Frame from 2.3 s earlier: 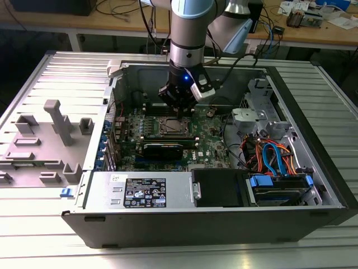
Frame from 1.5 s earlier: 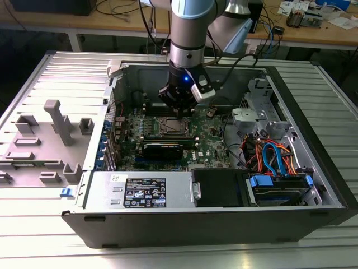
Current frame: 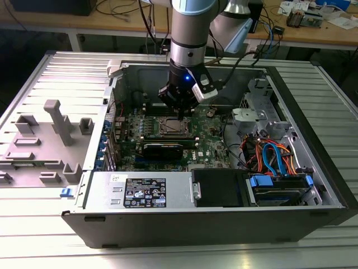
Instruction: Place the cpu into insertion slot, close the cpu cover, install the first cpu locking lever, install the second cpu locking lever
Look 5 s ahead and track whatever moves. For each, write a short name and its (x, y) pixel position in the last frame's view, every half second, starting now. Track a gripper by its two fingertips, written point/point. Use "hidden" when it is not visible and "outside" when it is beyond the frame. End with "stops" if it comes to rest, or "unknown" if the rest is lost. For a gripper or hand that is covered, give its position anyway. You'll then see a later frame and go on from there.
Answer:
gripper: (180, 119)/(180, 119) (181, 117)/(180, 117) (181, 120)/(181, 120) (181, 121)/(181, 121) (181, 123)/(181, 123) (181, 123)/(181, 123) (181, 124)/(181, 124) (181, 125)/(181, 125) (180, 126)/(179, 126) (179, 127)/(178, 127) (175, 130)/(175, 130)

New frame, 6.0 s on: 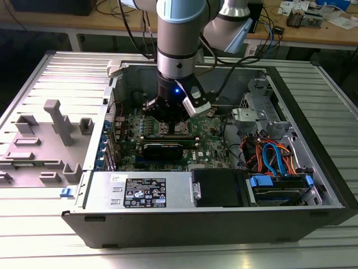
gripper: (172, 131)/(171, 131) (172, 132)/(171, 132) (172, 132)/(171, 132) (172, 132)/(171, 132) (171, 132)/(170, 132) (168, 132)/(168, 132) (166, 132)/(165, 132) stops

